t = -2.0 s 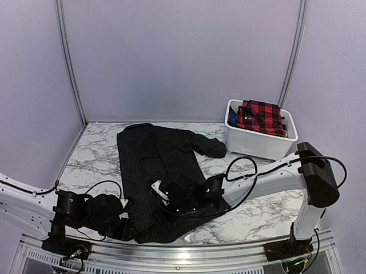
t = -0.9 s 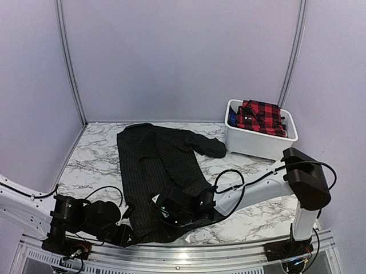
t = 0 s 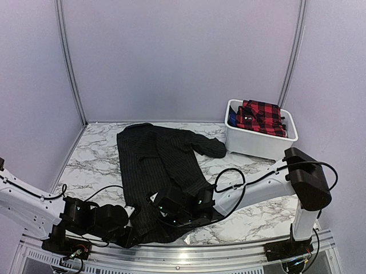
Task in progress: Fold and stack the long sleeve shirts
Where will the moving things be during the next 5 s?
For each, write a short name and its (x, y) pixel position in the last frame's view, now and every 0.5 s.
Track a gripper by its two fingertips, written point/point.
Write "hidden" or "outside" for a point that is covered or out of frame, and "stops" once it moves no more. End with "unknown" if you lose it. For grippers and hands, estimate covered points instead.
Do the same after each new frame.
robot's left gripper: (139, 241)/(141, 242) (144, 236)/(144, 236) (133, 233)/(139, 232) (140, 222)/(144, 221) (135, 182)/(139, 181) (140, 172)/(144, 170) stops
robot's right gripper: (159, 224)/(159, 224) (157, 221)/(157, 221) (163, 230)/(163, 230) (163, 224)/(172, 217) (200, 156)/(213, 156) (206, 176)/(214, 175) (204, 183)/(213, 182) (206, 186)/(213, 185) stops

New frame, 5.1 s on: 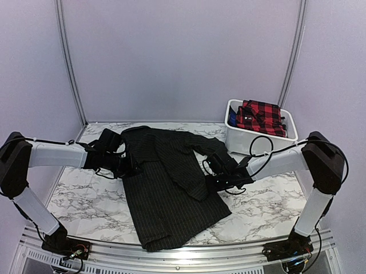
robot's left gripper: (139, 172)/(143, 170) (139, 172)/(142, 170) (138, 172)/(142, 170) (133, 161)/(136, 159) (141, 148)/(143, 147) (145, 145)/(146, 143) (132, 147)/(136, 142) (121, 156)/(127, 150) (121, 169)/(127, 163) (126, 210)/(132, 207) (132, 222)/(135, 221)
robot's right gripper: (209, 185)/(211, 185) (209, 178)/(210, 178) (209, 180)/(209, 180) (197, 153)/(197, 153) (166, 141)/(166, 141) (152, 177)/(152, 177) (150, 200)/(150, 200) (145, 209)/(146, 207) (150, 216)/(156, 209) (164, 219)/(169, 215) (160, 216)/(166, 213)

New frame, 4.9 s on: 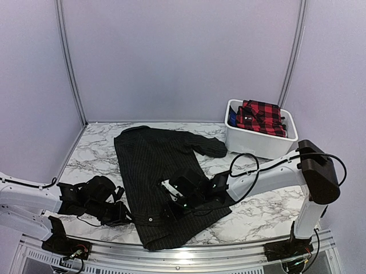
robot's left gripper: (130, 222)/(134, 220) (135, 221)/(136, 221) (135, 222)/(136, 221) (136, 220)/(137, 220) (141, 220)/(141, 220) (142, 226)/(142, 226) (134, 225)/(144, 223) (145, 192)/(149, 190) (151, 205)/(154, 203) (151, 212)/(153, 211) (150, 213)/(152, 211)
robot's right gripper: (160, 216)/(166, 214) (158, 217)/(164, 214) (159, 218)/(165, 215) (158, 215)/(161, 214) (164, 214)/(164, 214) (171, 215)/(171, 215) (176, 222)/(184, 217) (160, 190)/(166, 188) (162, 183)/(168, 182) (159, 187)/(165, 186) (158, 193)/(164, 192)

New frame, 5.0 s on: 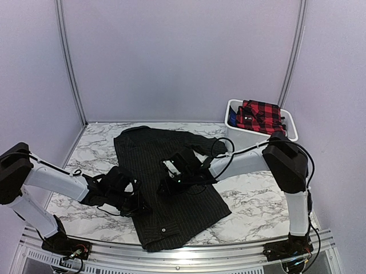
black pinstriped long sleeve shirt: (165, 185) (165, 186) (164, 186) (162, 183) (154, 178) (151, 176) stops
robot's left gripper: (150, 213)/(152, 212) (149, 213)/(151, 212) (147, 215)/(149, 213) (135, 209)/(137, 208) (117, 196)/(119, 195) (118, 184)/(123, 183) (174, 209)/(179, 211) (185, 224)/(191, 226) (187, 223)/(193, 225) (188, 223)/(193, 225) (188, 224)/(188, 224)
robot's right gripper: (158, 193)/(164, 192) (157, 192)/(160, 192) (161, 191)/(162, 191) (163, 184)/(171, 181) (186, 177)/(202, 173) (205, 177)/(222, 174) (212, 172)/(229, 170) (219, 176)/(235, 175) (222, 178)/(238, 178) stops

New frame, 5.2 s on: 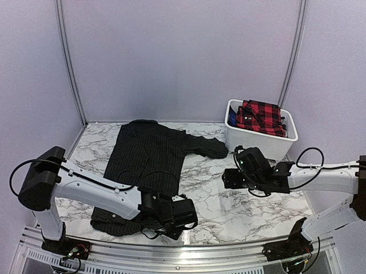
robot's left gripper: (174, 228)/(174, 228) (161, 239)/(161, 239) (166, 240)/(166, 240) (167, 239)/(167, 239) (167, 240)/(167, 240) (166, 240)/(166, 240) (167, 240)/(167, 240) (165, 241)/(165, 241) stops
robot's right gripper: (223, 176)/(240, 176) (225, 161)/(239, 163) (221, 144)/(233, 147) (221, 142)/(233, 144) (225, 137)/(237, 138) (221, 155)/(233, 155) (230, 147)/(230, 147) (215, 150)/(215, 150) (174, 158)/(186, 157) (207, 153)/(219, 154) (207, 161)/(217, 162)

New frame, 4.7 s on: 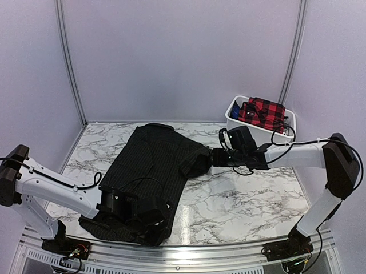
black pinstriped long sleeve shirt: (146, 184) (147, 183) (147, 183) (148, 182) (148, 180) (148, 177) (142, 176) (140, 183) (144, 186) (148, 185) (148, 184)
robot's left gripper: (163, 239)/(163, 239) (163, 239)/(163, 239) (164, 238)/(164, 238) (165, 240)/(165, 240) (158, 239)/(158, 239) (141, 230)/(141, 230) (125, 226)/(125, 226) (125, 231)/(125, 231) (144, 233)/(144, 233) (166, 234)/(166, 234) (152, 230)/(152, 230)
robot's right gripper: (209, 158)/(219, 158) (207, 164)/(214, 164) (226, 154)/(226, 154) (252, 141)/(252, 141) (260, 121)/(260, 121) (203, 93)/(203, 93) (169, 74)/(169, 74) (174, 122)/(174, 122) (190, 159)/(190, 159) (213, 158)/(213, 158) (184, 121)/(184, 121)

